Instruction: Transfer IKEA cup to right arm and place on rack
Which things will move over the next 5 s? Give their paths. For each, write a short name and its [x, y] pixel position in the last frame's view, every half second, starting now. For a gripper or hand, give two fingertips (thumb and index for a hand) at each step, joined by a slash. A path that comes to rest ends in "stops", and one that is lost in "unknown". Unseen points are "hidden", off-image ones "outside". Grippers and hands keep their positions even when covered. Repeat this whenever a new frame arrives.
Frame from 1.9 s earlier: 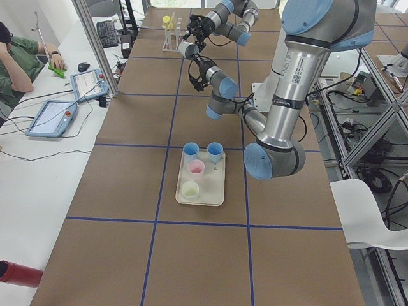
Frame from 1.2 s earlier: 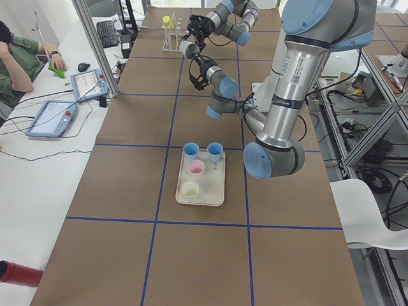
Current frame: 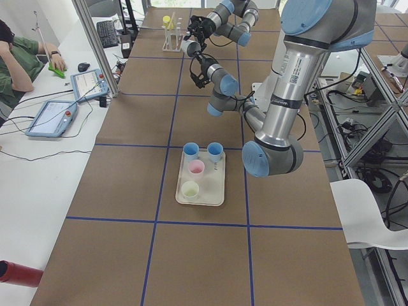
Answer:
grey cup: [191, 48] [191, 47] [189, 46] [186, 44] [180, 41] [170, 34] [160, 25] [149, 15] [148, 11] [149, 9] [154, 12]
robot's left gripper: [195, 54]/[195, 53] [196, 53]/[195, 53] [197, 56]/[194, 51] [200, 60]/[192, 48] [200, 61]/[192, 49] [198, 65]/[192, 50] [195, 67]/[192, 51] [195, 71]/[194, 53] [194, 77]/[193, 59] [195, 82]/[195, 66] [195, 85]/[195, 69]
robot's right gripper: [185, 41]/[191, 55] [185, 41]/[191, 55] [185, 44]/[189, 54] [180, 40]/[185, 50] [174, 38]/[177, 46] [164, 31]/[166, 36] [152, 23]/[156, 23] [144, 17]/[148, 13] [142, 11]/[146, 6] [147, 14]/[150, 8] [153, 18]/[156, 12]

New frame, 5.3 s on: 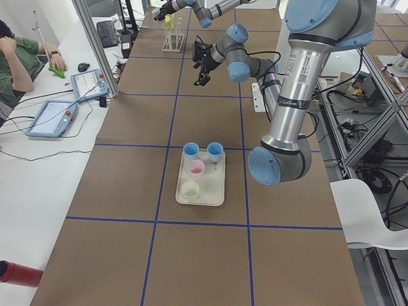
grey cup: [157, 14] [159, 15] [160, 16] [162, 17] [162, 19] [163, 20] stops
hand on the left: [9, 40]/[15, 38] [9, 39]/[15, 36] [10, 39]/[16, 35] [10, 38]/[16, 34] [9, 38]/[15, 34] [10, 38]/[17, 37] [13, 39]/[21, 43] [14, 41]/[22, 47] [12, 40]/[18, 46] [9, 40]/[14, 44] [7, 40]/[11, 43]
robot's left gripper: [195, 85]/[195, 69] [195, 85]/[195, 69] [195, 85]/[195, 70] [195, 86]/[195, 70] [195, 86]/[195, 70] [195, 85]/[195, 70] [195, 85]/[195, 70] [195, 85]/[195, 69] [194, 88]/[194, 73] [188, 102]/[188, 88] [193, 134]/[196, 119]
robot's right gripper: [156, 20]/[158, 14] [157, 21]/[159, 15] [158, 22]/[160, 15] [160, 22]/[162, 16] [160, 23]/[162, 17] [160, 24]/[162, 17] [160, 24]/[162, 16] [157, 19]/[159, 11] [145, 2]/outside outside [153, 9]/[158, 11]

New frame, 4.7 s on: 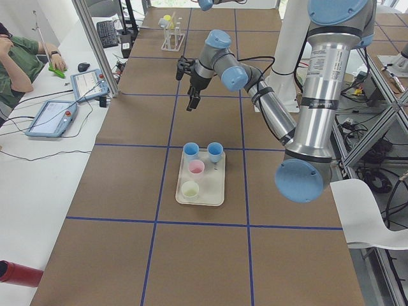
pale cream cup: [190, 190] [190, 190] [190, 190] [190, 190] [190, 190] hidden hidden hidden hidden hidden [157, 174]
hand on the left: [7, 40]/[12, 43] [6, 40]/[11, 43] [5, 40]/[10, 42] [5, 40]/[10, 42] [5, 39]/[10, 42] [5, 39]/[10, 41] [5, 39]/[10, 41] [5, 39]/[10, 40] [3, 40]/[8, 36] stops
robot's left gripper: [190, 117]/[191, 102] [191, 150]/[195, 134] [183, 175]/[187, 157] [177, 196]/[181, 177] [178, 208]/[180, 189] [182, 209]/[183, 189] [190, 209]/[191, 189] [193, 206]/[194, 191] [192, 197]/[192, 197] [183, 196]/[183, 195] [167, 184]/[167, 184]
robot's right gripper: [148, 3]/[153, 2] [158, 16]/[163, 19] [167, 29]/[172, 34] [172, 32]/[178, 40] [174, 31]/[180, 41] [175, 31]/[181, 41] stops

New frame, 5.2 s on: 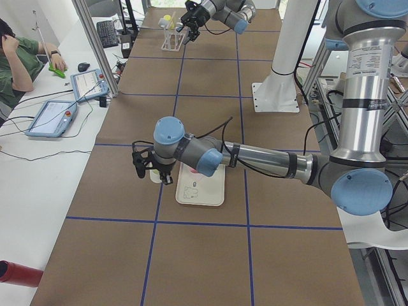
pale cream cup: [157, 174] [149, 134] [147, 97] [164, 70] [181, 42] [184, 39] [188, 37] [189, 36] stops
hand on the left: [3, 40]/[6, 35] [5, 40]/[9, 35] [7, 40]/[11, 35] [9, 40]/[13, 35] [10, 40]/[14, 35] [12, 40]/[16, 36] [13, 41]/[18, 36] [11, 40]/[16, 36] [7, 40]/[11, 36] [3, 40]/[7, 36] [2, 40]/[5, 36]
robot's left gripper: [159, 170]/[158, 169] [151, 127]/[150, 126] [156, 98]/[155, 97] [172, 70]/[172, 69] [186, 48]/[186, 47] [189, 43]/[189, 43] [193, 42]/[193, 41] stops
robot's right gripper: [178, 33]/[183, 44] [177, 32]/[183, 45] [178, 30]/[184, 44] [180, 28]/[186, 42] [182, 25]/[187, 41] [185, 23]/[190, 40] [185, 24]/[191, 40] [184, 27]/[190, 43] stops

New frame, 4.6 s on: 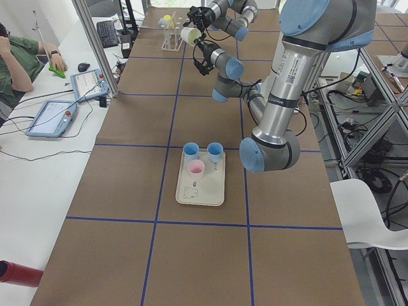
pale cream cup: [191, 36] [191, 35] [192, 34] [185, 33] [175, 31] [161, 28] [151, 23] [155, 17] stops
hand on the left: [2, 40]/[6, 36] [2, 40]/[5, 36] [1, 41]/[4, 36] [1, 40]/[4, 36] [1, 39]/[4, 35] [2, 39]/[5, 35] [2, 39]/[5, 35] [1, 36]/[3, 31] [1, 35]/[3, 28] [1, 34]/[3, 27] [1, 36]/[3, 31]
robot's left gripper: [196, 41]/[195, 41] [196, 41]/[196, 40] [197, 42]/[196, 40] [201, 48]/[194, 36] [199, 57]/[194, 42] [195, 72]/[193, 54] [194, 76]/[193, 58] [195, 79]/[193, 61] [195, 82]/[194, 65] [191, 88]/[191, 73] [190, 90]/[191, 76]
robot's right gripper: [184, 27]/[190, 43] [184, 28]/[190, 43] [183, 29]/[188, 42] [178, 26]/[183, 38] [167, 26]/[170, 35] [153, 25]/[157, 29] [142, 19]/[147, 18] [149, 16]/[154, 11] [153, 15]/[158, 10] stops

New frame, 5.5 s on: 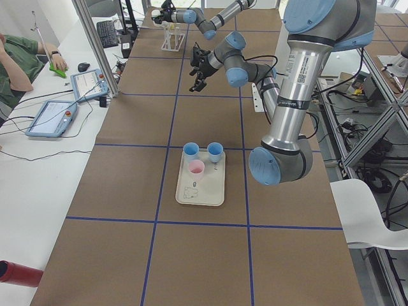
pale cream cup: [157, 16] [156, 16] [155, 17] [157, 19] [158, 20] [160, 21] [161, 24] [162, 28] [162, 32] stops
robot's right gripper: [152, 19]/[157, 13] [150, 19]/[155, 14] [151, 21]/[156, 15] [153, 22]/[158, 16] [155, 21]/[159, 16] [156, 23]/[161, 17] [157, 25]/[161, 19] [157, 25]/[162, 20] [157, 26]/[163, 18] [154, 19]/[160, 12] [152, 3]/outside

